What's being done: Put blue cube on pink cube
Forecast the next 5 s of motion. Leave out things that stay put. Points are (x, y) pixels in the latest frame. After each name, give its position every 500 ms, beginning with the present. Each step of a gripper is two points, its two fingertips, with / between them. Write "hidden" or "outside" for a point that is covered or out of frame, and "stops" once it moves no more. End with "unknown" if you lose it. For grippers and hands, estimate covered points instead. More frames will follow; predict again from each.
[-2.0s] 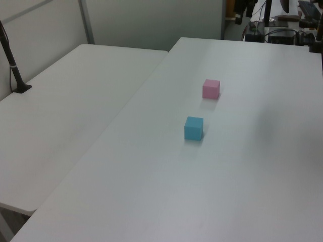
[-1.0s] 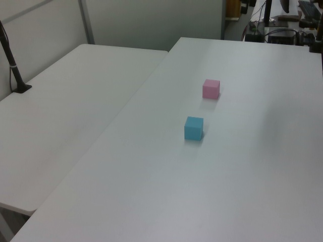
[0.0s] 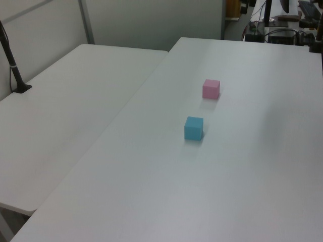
gripper: (252, 7)/(244, 14) (252, 7)/(244, 14) (250, 10)/(242, 17) (251, 11)/(243, 18) (248, 14)/(240, 22) (245, 19)/(239, 27) (228, 38)/(222, 46) (211, 67)/(204, 76) (204, 89)/(196, 101) (203, 103)/(196, 117) (204, 112)/(198, 127)

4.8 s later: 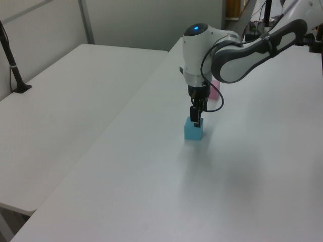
blue cube: (194, 128) (194, 128) (194, 128) (194, 128) (194, 128) (193, 128) (190, 121) (194, 85) (205, 63) (216, 49) (219, 50)
gripper: (204, 111)/(198, 126) (204, 114)/(198, 130) (204, 115)/(198, 130) (202, 114)/(195, 129) (201, 115)/(195, 130) (202, 122)/(197, 134) (198, 117)/(192, 126) (202, 81)/(194, 88) (220, 49)/(214, 55) (224, 47)/(220, 52) (228, 46)/(224, 52)

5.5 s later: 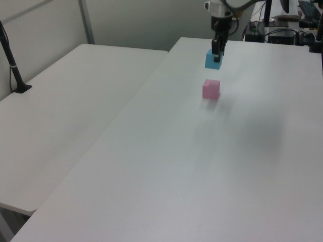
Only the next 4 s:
blue cube: (214, 59) (211, 66) (211, 71) (211, 75) (212, 77) stops
gripper: (221, 56)/(217, 62) (219, 63)/(215, 69) (217, 67)/(213, 74) (218, 71)/(214, 78) (220, 70)/(214, 80) (224, 58)/(216, 69) (240, 23)/(227, 31) (246, 19)/(233, 27) (245, 19)/(235, 28)

